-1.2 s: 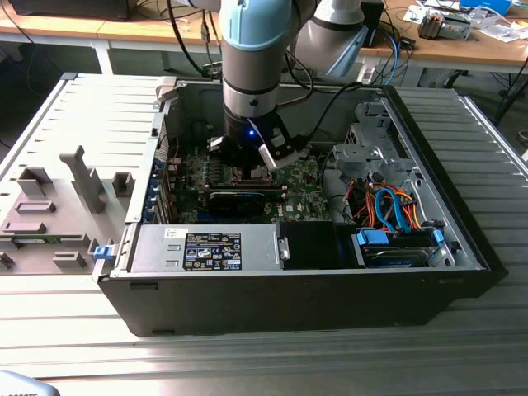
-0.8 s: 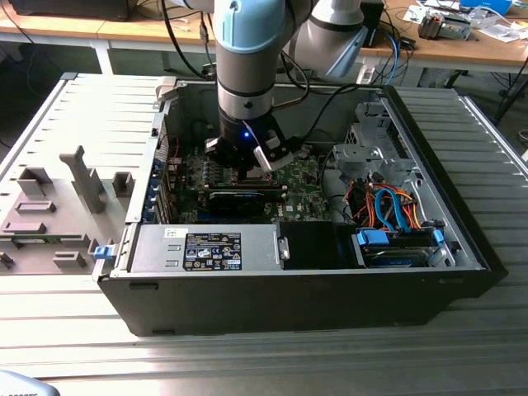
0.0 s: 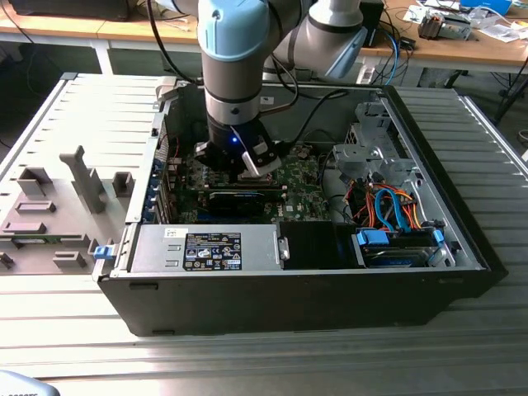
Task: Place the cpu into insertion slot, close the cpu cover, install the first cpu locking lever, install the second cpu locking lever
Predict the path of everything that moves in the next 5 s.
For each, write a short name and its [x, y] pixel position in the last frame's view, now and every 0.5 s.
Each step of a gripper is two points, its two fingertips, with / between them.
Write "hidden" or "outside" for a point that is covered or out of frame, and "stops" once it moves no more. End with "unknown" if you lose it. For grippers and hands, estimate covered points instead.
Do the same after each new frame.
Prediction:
gripper: [233, 181]/[233, 181] [231, 183]/[231, 183] [231, 183]/[231, 183] [231, 183]/[230, 183] [229, 182]/[229, 182] [229, 182]/[229, 182] [229, 181]/[229, 181] [235, 182]/[235, 182] [241, 182]/[241, 182] [248, 181]/[247, 181] [250, 178]/[249, 178]

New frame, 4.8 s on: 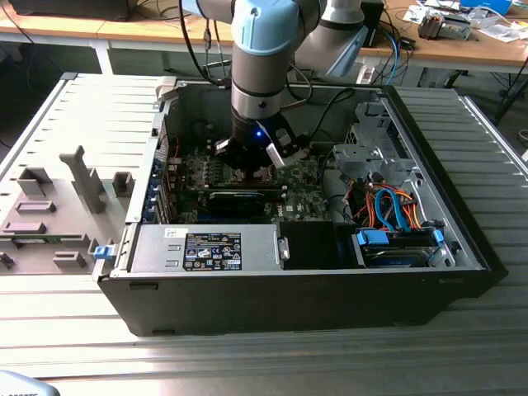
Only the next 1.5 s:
gripper: [249, 179]/[249, 179] [251, 178]/[251, 178] [254, 175]/[254, 175] [255, 168]/[254, 168]

